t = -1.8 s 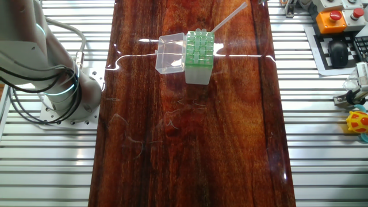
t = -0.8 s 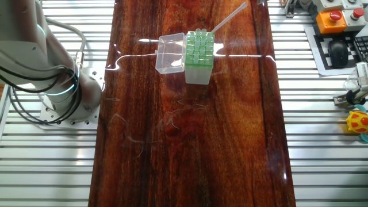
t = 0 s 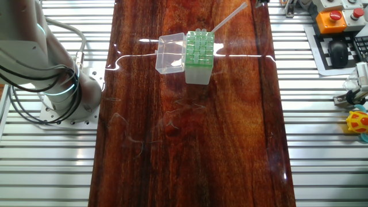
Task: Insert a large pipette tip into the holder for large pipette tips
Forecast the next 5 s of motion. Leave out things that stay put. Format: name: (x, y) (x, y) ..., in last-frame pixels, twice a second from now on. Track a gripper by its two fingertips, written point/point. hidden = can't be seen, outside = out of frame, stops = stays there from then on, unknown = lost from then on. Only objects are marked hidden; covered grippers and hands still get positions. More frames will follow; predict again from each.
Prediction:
gripper: (251, 1)/(255, 6) (246, 1)/(252, 10) (243, 3)/(249, 12) (244, 5)/(247, 10) (245, 0)/(247, 2) outside outside outside outside stops

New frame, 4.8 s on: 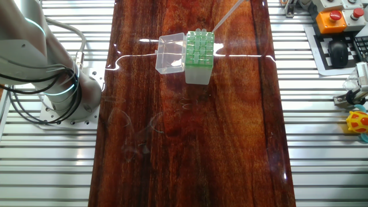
gripper: outside outside/(246, 0) outside/(244, 1) (241, 1)/(242, 3) (240, 1)/(242, 3) (240, 2)/(241, 4) (239, 1)/(242, 4) outside/(245, 6) outside/(257, 5) outside/(262, 4) (256, 1)/(257, 2)

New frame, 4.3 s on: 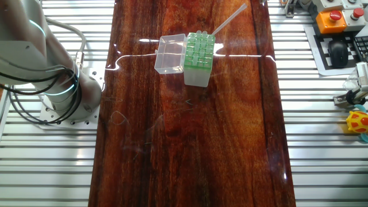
gripper: outside/(262, 3) outside/(258, 4) (256, 2)/(256, 2) (255, 2)/(256, 2) (256, 2)/(256, 2) (256, 2)/(256, 2) outside outside/(259, 1) outside/(261, 3) outside/(254, 9) outside/(256, 8)

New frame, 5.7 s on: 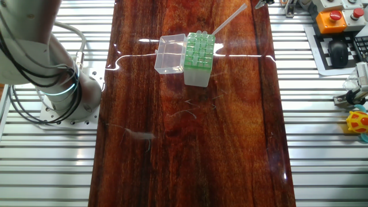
gripper: outside/(255, 8) outside/(254, 9) outside/(250, 11) (241, 3)/(249, 12) (240, 4)/(248, 13) (240, 5)/(248, 13) (240, 5)/(248, 14) (238, 6)/(247, 14) stops

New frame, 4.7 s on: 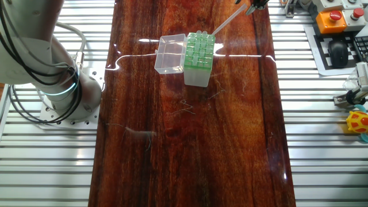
gripper: (237, 6)/(246, 15) (237, 7)/(245, 15) (237, 7)/(245, 15) (240, 10)/(242, 12) (239, 8)/(242, 10) (239, 6)/(242, 8) (238, 7)/(241, 9) (238, 5)/(240, 7) stops

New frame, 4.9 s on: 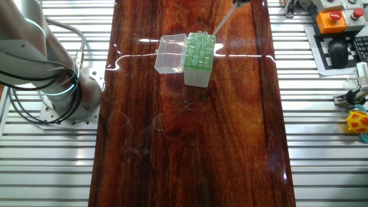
large translucent pipette tip: (225, 19) (224, 20) (222, 22) (221, 23) (221, 25) (219, 30) (215, 38) (211, 44) stops
gripper: (236, 5)/(238, 7) (233, 6)/(235, 8) (231, 7)/(233, 9) (231, 7)/(233, 9) (230, 10)/(233, 12) (230, 12)/(232, 14) (229, 10)/(233, 14) (234, 6)/(245, 16) (242, 9)/(244, 11) (243, 10)/(243, 10) (242, 10)/(245, 15)

